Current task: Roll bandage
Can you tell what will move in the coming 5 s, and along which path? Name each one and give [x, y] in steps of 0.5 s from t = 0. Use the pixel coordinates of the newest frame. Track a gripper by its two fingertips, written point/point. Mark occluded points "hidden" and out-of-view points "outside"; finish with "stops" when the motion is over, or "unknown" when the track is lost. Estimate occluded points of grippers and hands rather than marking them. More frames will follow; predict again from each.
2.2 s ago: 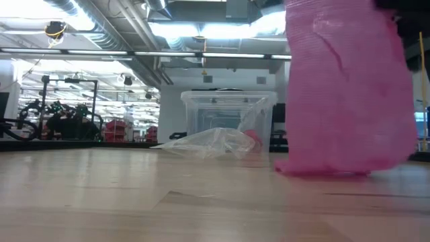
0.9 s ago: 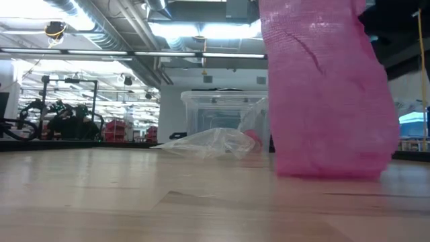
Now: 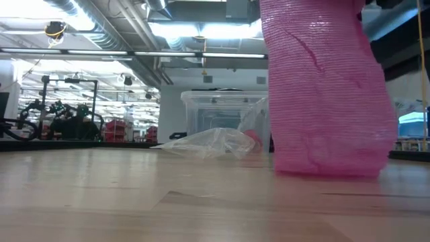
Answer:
pink bandage: [327, 82] [327, 82] [368, 83] [395, 84] hidden hidden hidden hidden hidden hidden [277, 10]
robot's right gripper: outside outside outside outside outside outside outside outside outside outside [251, 48]/[254, 52]

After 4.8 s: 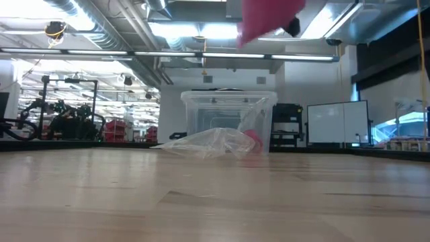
pink bandage: [270, 10] [288, 10] [309, 16] [332, 26] [346, 33] [348, 33] [349, 31] [349, 33] [349, 32] [327, 26] [339, 15]
robot's left gripper: outside outside [285, 18]/[286, 16] [285, 36]/[288, 33] [289, 41]/[291, 38] [289, 39]/[291, 36] [289, 39]/[291, 36] [289, 40]/[292, 36] [289, 39]/[292, 36] [282, 36]/[284, 34] [287, 22]/[289, 22]
robot's right gripper: [244, 31]/[245, 32] [258, 28]/[263, 47] [253, 44]/[261, 60] [259, 42]/[264, 64] [253, 30]/[259, 57] outside/[252, 13] outside/[255, 26] [293, 6]/[280, 32] outside outside outside

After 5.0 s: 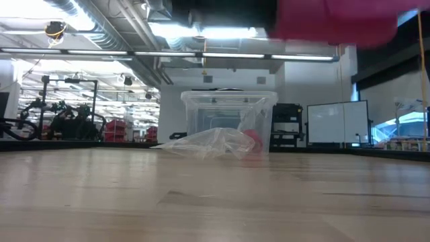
pink bandage: [339, 15] [348, 18] [356, 22] [356, 37] [356, 46] [356, 46] [354, 38] [350, 46] [346, 65] [344, 28] [343, 28]
robot's left gripper: [287, 22]/[289, 22] [292, 38]/[294, 37] [294, 34]/[296, 33] [291, 38]/[294, 37] [286, 51]/[289, 50] [286, 52]/[289, 51] [286, 52]/[289, 50] [287, 51]/[290, 50] [294, 46]/[297, 44] outside outside
robot's right gripper: outside outside outside outside outside outside outside outside [323, 11]/[313, 17] outside outside

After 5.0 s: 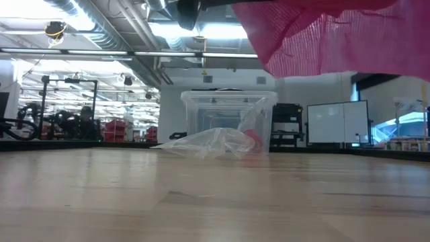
pink bandage: [343, 28] [333, 32] [343, 84] [320, 80] [313, 80] [320, 81] [329, 58] [337, 30] [356, 1] [301, 2] hidden
robot's left gripper: outside outside outside outside outside outside outside outside outside outside [207, 17]/[207, 14]
robot's right gripper: outside [322, 0]/[321, 1] [339, 28]/[328, 33] outside outside outside outside outside outside outside outside

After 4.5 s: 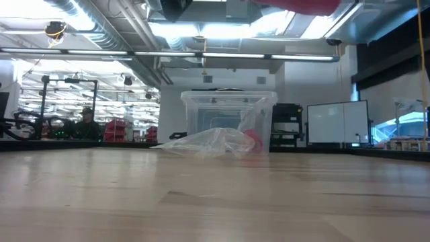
pink bandage: [301, 2] hidden hidden [357, 44] [343, 77] [320, 75] [322, 84] [317, 82] [317, 82] [312, 81] [391, 36]
robot's left gripper: outside [207, 17]/[207, 14] outside outside outside outside outside outside outside outside outside
robot's right gripper: outside outside outside outside outside outside outside/[343, 3] outside/[302, 26] outside/[296, 20] [305, 4]/[304, 6] outside

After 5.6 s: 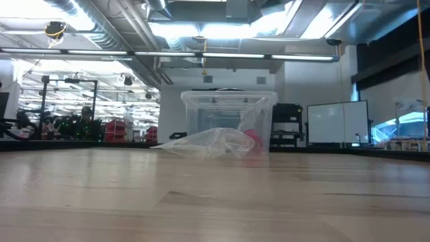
pink bandage: hidden hidden [286, 1] hidden hidden [262, 7] [280, 18] [297, 22] [320, 26] [332, 51] [329, 76]
robot's left gripper: outside outside outside outside outside outside outside [257, 8]/[258, 7] [267, 19]/[268, 16] [271, 42]/[272, 40] [271, 39]/[273, 37]
robot's right gripper: outside outside outside outside outside [247, 9]/[247, 9] [261, 48]/[265, 56] [268, 33]/[275, 51] [260, 37]/[269, 50] [306, 51]/[308, 74] [338, 37]/[334, 61]

